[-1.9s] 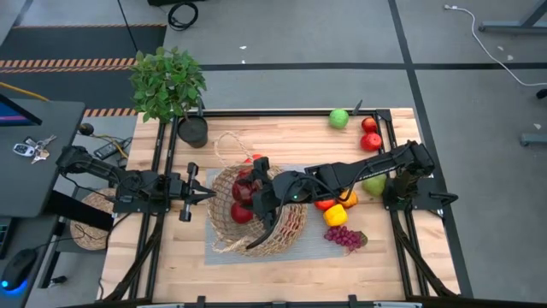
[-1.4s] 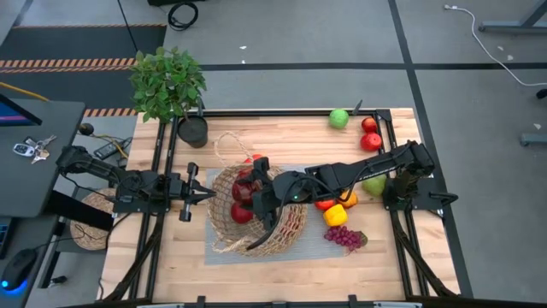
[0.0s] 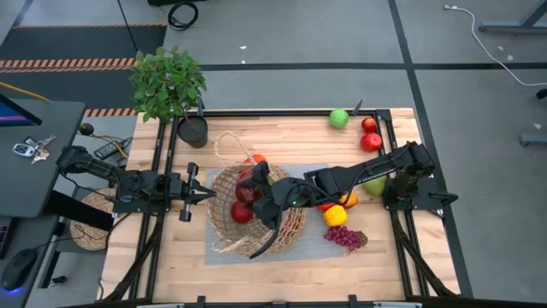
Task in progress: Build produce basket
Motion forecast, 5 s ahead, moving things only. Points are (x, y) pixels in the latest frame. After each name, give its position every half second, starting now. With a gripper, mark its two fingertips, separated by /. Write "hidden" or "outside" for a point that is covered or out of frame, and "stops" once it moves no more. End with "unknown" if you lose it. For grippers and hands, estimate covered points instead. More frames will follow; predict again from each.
dark red apple: (248, 191) (249, 195) (250, 197) (249, 198) (248, 196) (246, 195) (239, 193) (248, 195) (262, 199) (276, 199) (278, 194)
right gripper: (238, 184)/(245, 205) (240, 187)/(247, 208) (246, 187)/(248, 209) (248, 186)/(247, 209) (246, 184)/(245, 208) (244, 182)/(244, 207) (234, 179)/(234, 206) (243, 180)/(243, 208) (249, 178)/(249, 207) (256, 168)/(255, 199) (274, 157)/(271, 189)

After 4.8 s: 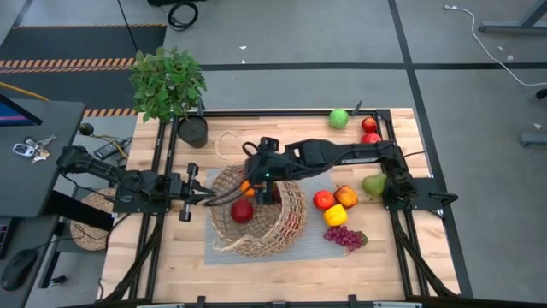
right gripper: (265, 160)/(263, 192) (287, 154)/(283, 183) (309, 144)/(302, 172) (328, 131)/(318, 158) (330, 161)/(325, 190) (328, 184)/(328, 212) (325, 188)/(325, 216) (327, 185)/(325, 212) (327, 186)/(324, 211) stops

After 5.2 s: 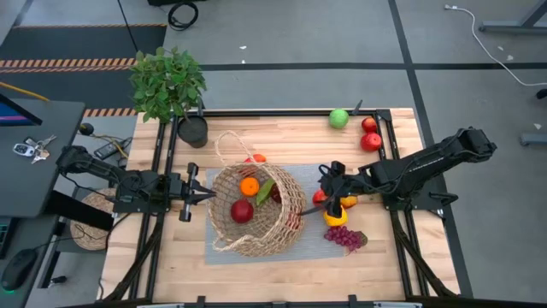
red tomato: (323, 198) (323, 199) (323, 198) (320, 192) (317, 185) (312, 173) (307, 162) (298, 150) (278, 141) (273, 140) (275, 156)
right gripper: (324, 183)/(321, 208) (325, 186)/(322, 210) (324, 187)/(321, 208) (322, 181)/(319, 202) (319, 174)/(317, 195) (315, 162)/(313, 184) (310, 149)/(309, 173) (303, 138)/(301, 162) (284, 129)/(280, 153) (280, 129)/(275, 151) (280, 144)/(276, 168)

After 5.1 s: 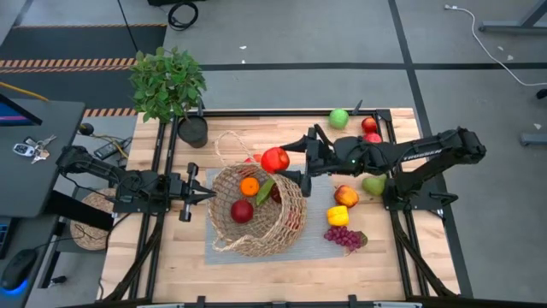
red tomato: (275, 160) (277, 167) (280, 172) (275, 180) (264, 193) (262, 195) (260, 199) (256, 206) (251, 207) (235, 183) (237, 193)
right gripper: (279, 147)/(277, 172) (281, 154)/(279, 180) (286, 158)/(282, 186) (280, 169)/(278, 195) (265, 186)/(268, 207) (261, 194)/(267, 207) (259, 198)/(266, 211) (255, 202)/(262, 220) (251, 200)/(256, 221) (236, 175)/(237, 198) (234, 185)/(237, 206)

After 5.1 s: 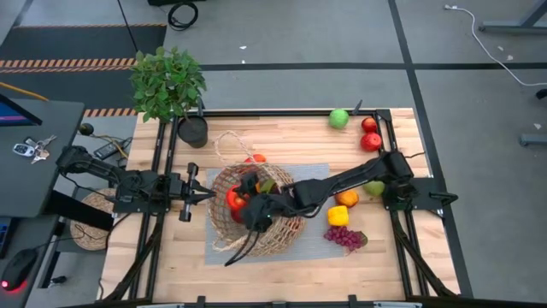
red tomato: (238, 197) hidden (245, 230) stops
right gripper: (234, 189)/(238, 209) (248, 187)/(254, 214) (256, 149)/(254, 178) (303, 129)/(292, 151) (315, 172)/(309, 194) (320, 202)/(315, 225) (329, 217)/(324, 240) (336, 207)/(329, 229) (337, 204)/(330, 226) stops

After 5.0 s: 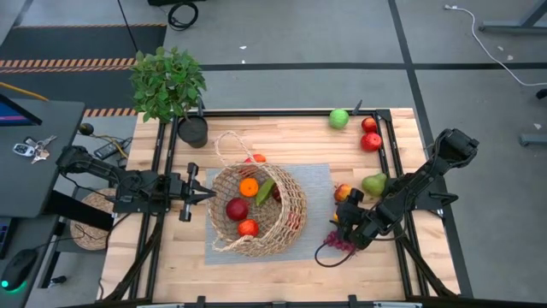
yellow bell pepper: (343, 216) (341, 212) (337, 210) (330, 204) (325, 197) (321, 185) (317, 165) (313, 148) (308, 143) (302, 141) (296, 139)
right gripper: (338, 204)/(331, 223) (334, 201)/(327, 217) (328, 198)/(322, 216) (320, 191)/(315, 210) (314, 183)/(309, 203) (310, 171)/(306, 193) (307, 154)/(302, 175) (300, 149)/(298, 161) (294, 145)/(294, 155) (295, 129)/(289, 150) (291, 120)/(289, 135)

